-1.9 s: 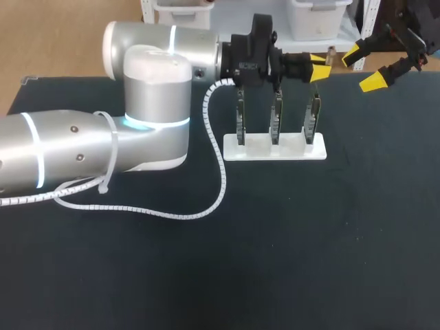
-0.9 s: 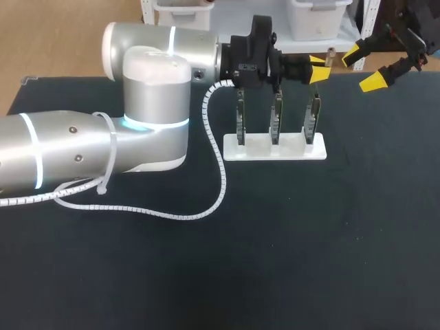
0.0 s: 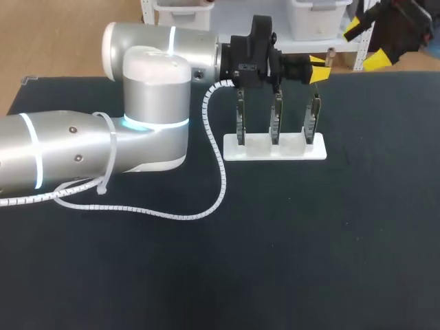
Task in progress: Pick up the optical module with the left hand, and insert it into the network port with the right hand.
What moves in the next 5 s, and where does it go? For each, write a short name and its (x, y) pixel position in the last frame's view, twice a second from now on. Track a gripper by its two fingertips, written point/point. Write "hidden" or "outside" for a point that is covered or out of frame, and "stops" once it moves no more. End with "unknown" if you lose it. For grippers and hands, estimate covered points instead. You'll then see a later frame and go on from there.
robot's right gripper: (363, 65)/(345, 39) (347, 60)/(331, 28) (355, 66)/(340, 33) (352, 68)/(336, 35) (343, 68)/(326, 38) (343, 67)/(326, 40) (343, 70)/(327, 42) (341, 66)/(325, 38) stops

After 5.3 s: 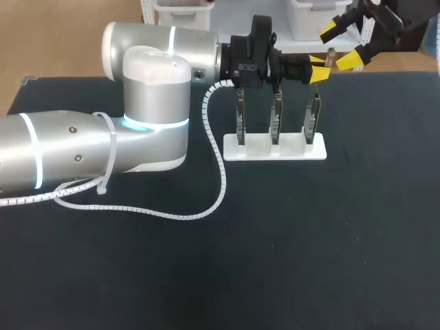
small silver optical module: (329, 63) (328, 63) (328, 63) (327, 63) (327, 63) (327, 63) (327, 63) (327, 63) (327, 63) (324, 67) (324, 78)
robot's left gripper: (326, 68)/(327, 71) (326, 68)/(327, 71) (326, 67)/(327, 71) (325, 67)/(326, 71) (325, 62)/(329, 77) (323, 57)/(330, 83) (315, 58)/(322, 84) (290, 57)/(297, 81) (284, 57)/(291, 81) (281, 52)/(290, 75) (281, 52)/(290, 75)
robot's right gripper: (337, 65)/(321, 40) (337, 64)/(321, 41) (330, 55)/(327, 50) (330, 54)/(328, 50) (330, 54)/(327, 50) (330, 54)/(327, 50) (330, 54)/(327, 50) (330, 54)/(327, 50) (330, 54)/(327, 50) (329, 55)/(327, 51) (326, 69)/(323, 66)

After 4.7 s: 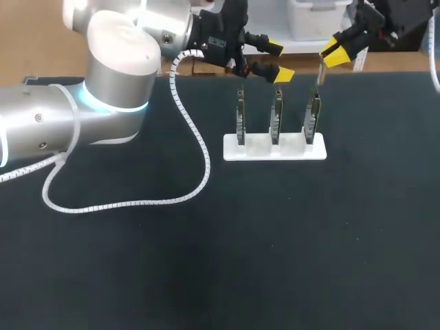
small silver optical module: (322, 71) (326, 84) (323, 83) (321, 84) (321, 85) (320, 84) stops
robot's right gripper: (325, 61)/(323, 58) (328, 75)/(325, 72) (325, 73)/(322, 70) (325, 73)/(322, 70) (323, 79)/(320, 76) (321, 74)/(319, 71) stops

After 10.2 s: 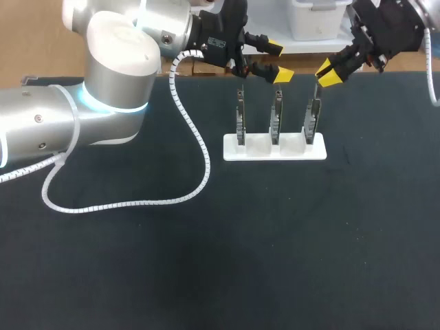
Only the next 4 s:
small silver optical module: (317, 91) (316, 97) (316, 100) stops
robot's right gripper: (320, 82)/(318, 78) (320, 88)/(318, 84) (322, 85)/(317, 72) (324, 83)/(312, 59) (318, 71)/(315, 65) (316, 74)/(315, 74) (314, 84)/(314, 84) (314, 88)/(314, 87) (315, 84)/(315, 84)

